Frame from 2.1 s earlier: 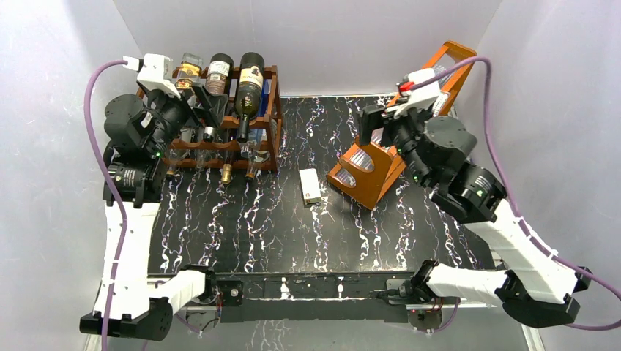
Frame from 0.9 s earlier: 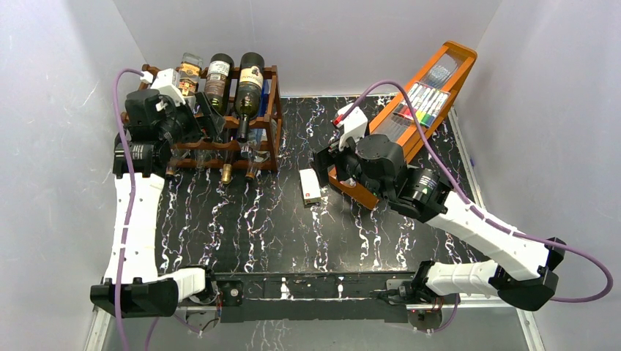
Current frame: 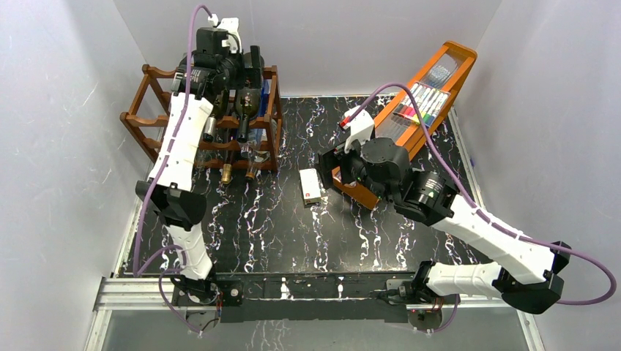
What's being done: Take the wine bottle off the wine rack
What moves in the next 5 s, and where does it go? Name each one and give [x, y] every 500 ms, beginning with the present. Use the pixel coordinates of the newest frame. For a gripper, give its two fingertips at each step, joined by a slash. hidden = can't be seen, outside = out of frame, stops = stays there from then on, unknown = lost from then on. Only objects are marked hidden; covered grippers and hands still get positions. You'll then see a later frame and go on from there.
dark wine bottle with cream label: [249, 93] [249, 93] [249, 93] [249, 93] [250, 92] [251, 89] [254, 84] [279, 125] [276, 134] [278, 141] [283, 148]
left gripper: [234, 78]/[260, 72] [239, 85]/[267, 82] [242, 87]/[270, 87] [240, 87]/[268, 87] [240, 85]/[267, 85] [241, 83]/[268, 82] [244, 85]/[270, 80] [270, 125]/[294, 119] [266, 135]/[290, 126] [264, 140]/[289, 130] [263, 144]/[289, 132]
right gripper: [327, 187]/[319, 158] [328, 188]/[319, 159] [326, 189]/[317, 161] [324, 190]/[313, 162] [323, 190]/[312, 162] [323, 191]/[311, 162] [322, 192]/[309, 163] [328, 203]/[310, 179] [295, 192]/[295, 163] [281, 185]/[287, 159] [277, 179]/[281, 160]

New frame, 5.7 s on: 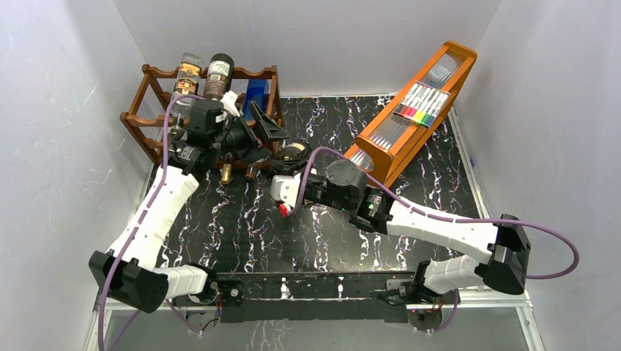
dark wine bottle with cream label: [288, 157] [327, 190] [362, 201] [375, 212] [346, 203] [332, 182] [329, 177] stops
left gripper: [261, 148]/[289, 135] [254, 150]/[278, 133] [250, 153]/[272, 135] [246, 156]/[269, 140] [240, 161]/[263, 145] [236, 166]/[257, 147] [234, 168]/[255, 150] [233, 169]/[254, 151] [231, 165]/[254, 150] [224, 142]/[250, 133] [217, 103]/[248, 102]
right gripper: [271, 173]/[275, 161] [316, 182]/[314, 169] [361, 176]/[353, 165] [375, 186]/[367, 175] [349, 182]/[340, 172] [339, 160]/[330, 151] [337, 155]/[329, 146] [336, 163]/[323, 148] [346, 183]/[329, 161] [358, 201]/[341, 178] [358, 205]/[340, 182]

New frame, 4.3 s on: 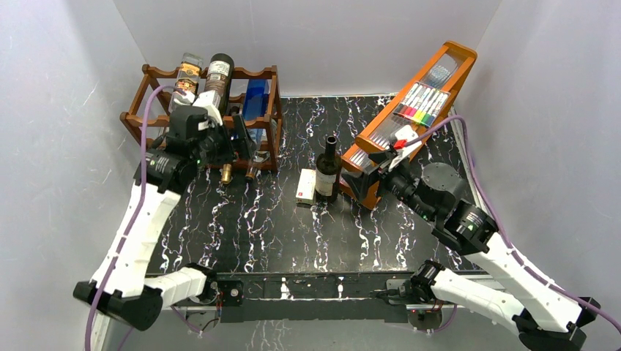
green wine bottle with brown label: [216, 91] [216, 91] [216, 91] [216, 91] [216, 91] [217, 90] [218, 86] [219, 84] [228, 95] [246, 117] [252, 124]
left gripper: [229, 161]/[253, 149] [218, 113]/[248, 109] [215, 85]/[248, 89] [212, 83]/[244, 88] [210, 83]/[241, 87] [210, 83]/[238, 86] [209, 79]/[237, 82] [209, 78]/[237, 78] [218, 91]/[245, 87] [236, 114]/[261, 105] [243, 121]/[267, 112]
right gripper: [360, 199]/[343, 175] [357, 204]/[340, 181] [359, 206]/[341, 184] [363, 206]/[344, 182] [363, 206]/[344, 182] [363, 206]/[344, 182] [362, 206]/[344, 182] [356, 204]/[339, 181] [326, 195]/[313, 172] [271, 177]/[266, 152] [252, 185]/[245, 156]

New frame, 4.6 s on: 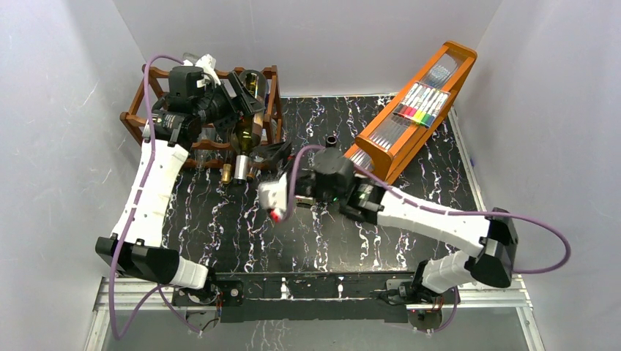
green wine bottle with brown label: [248, 120] [253, 125] [256, 129] [256, 131] [257, 133] [263, 139] [283, 154] [309, 183] [323, 207] [345, 200] [347, 193]
left gripper: [239, 117]/[263, 108] [244, 122]/[267, 113] [246, 125]/[270, 116] [246, 127]/[271, 118] [245, 130]/[270, 118] [238, 131]/[264, 115] [228, 133]/[251, 114] [223, 138]/[243, 118] [226, 142]/[245, 122] stops
right gripper: [262, 175]/[258, 148] [251, 187]/[243, 157] [245, 191]/[235, 163] [246, 186]/[235, 164] [248, 179]/[236, 163] [250, 175]/[239, 163] [261, 171]/[253, 161] [287, 173]/[280, 163] [319, 188]/[309, 179] [346, 178]/[336, 170] [354, 170]/[345, 161]

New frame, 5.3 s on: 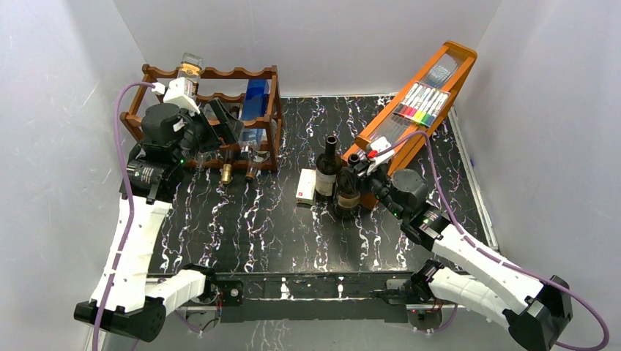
left gripper: [226, 143]/[244, 123] [225, 143]/[243, 123] [224, 143]/[242, 124] [216, 139]/[238, 123] [193, 104]/[221, 94] [173, 82]/[208, 80] [173, 83]/[208, 83] [174, 83]/[207, 84] [175, 83]/[205, 84] [173, 80]/[202, 79] [174, 79]/[203, 75]
right gripper: [358, 168]/[348, 159] [361, 165]/[351, 156] [359, 180]/[345, 163] [359, 186]/[344, 163] [356, 173]/[342, 150] [357, 179]/[342, 155] [360, 181]/[344, 157] [360, 181]/[344, 157] [357, 180]/[342, 157] stops

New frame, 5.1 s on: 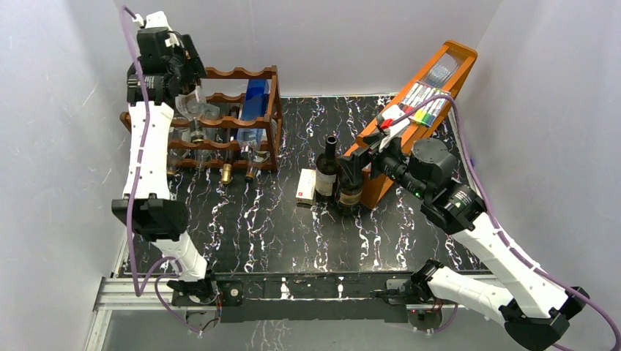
clear bottle with black and gold label: [188, 89] [221, 99] [224, 119] [231, 135] [242, 157] [250, 188] [257, 199] [263, 207] [266, 214] stops
left gripper: [175, 80]/[203, 75] [197, 92]/[218, 78] [201, 111]/[219, 96] [208, 126]/[227, 111] [217, 146]/[236, 130] [227, 177]/[247, 163] [233, 187]/[255, 174] [241, 196]/[264, 185] [245, 202]/[272, 191] [250, 205]/[278, 197] [251, 208]/[278, 199]
right gripper: [353, 181]/[339, 158] [344, 179]/[329, 155] [327, 175]/[310, 152] [309, 182]/[289, 163] [304, 190]/[289, 173] [304, 206]/[288, 178] [294, 220]/[284, 195] [290, 234]/[278, 210] [283, 242]/[268, 219] [281, 246]/[263, 234] [279, 245]/[260, 237]

